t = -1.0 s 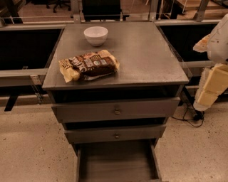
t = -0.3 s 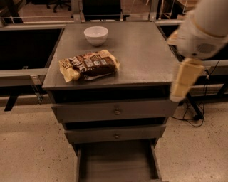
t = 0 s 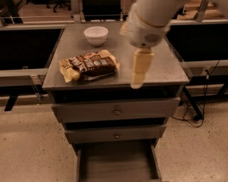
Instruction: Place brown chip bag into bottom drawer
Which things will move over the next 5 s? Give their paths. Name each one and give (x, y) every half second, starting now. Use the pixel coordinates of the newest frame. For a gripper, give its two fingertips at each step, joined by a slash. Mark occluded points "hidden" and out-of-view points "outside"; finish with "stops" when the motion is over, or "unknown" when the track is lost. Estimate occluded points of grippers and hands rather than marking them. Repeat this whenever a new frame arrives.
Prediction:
brown chip bag: (89, 66) (89, 66) (89, 66) (89, 66) (89, 66) (89, 66) (89, 66) (92, 69) (102, 72) (111, 85) (107, 100)
robot gripper: (136, 86)/(121, 33) (131, 85)/(114, 31) (127, 81)/(110, 28) (108, 74)/(94, 28) (99, 76)/(88, 36) (91, 77)/(83, 46) (84, 76)/(79, 59) (89, 73)/(85, 62) (99, 70)/(97, 62) (108, 83)/(106, 75) (102, 100)/(100, 92)

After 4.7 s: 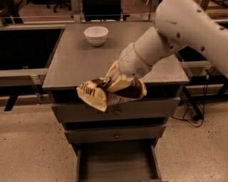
brown chip bag: (111, 91) (105, 105) (107, 112) (116, 132) (123, 154) (126, 160) (136, 159) (144, 160) (142, 165) (140, 167) (139, 167)
robot gripper: (107, 90)/(105, 82) (100, 105)/(98, 98) (103, 116)/(101, 108) (113, 130)/(113, 123) (121, 148)/(122, 141) (125, 157)/(126, 151) (136, 157)/(136, 150) (146, 158)/(146, 152) (145, 163)/(145, 157) (143, 165)/(142, 159) (141, 165)/(140, 159)

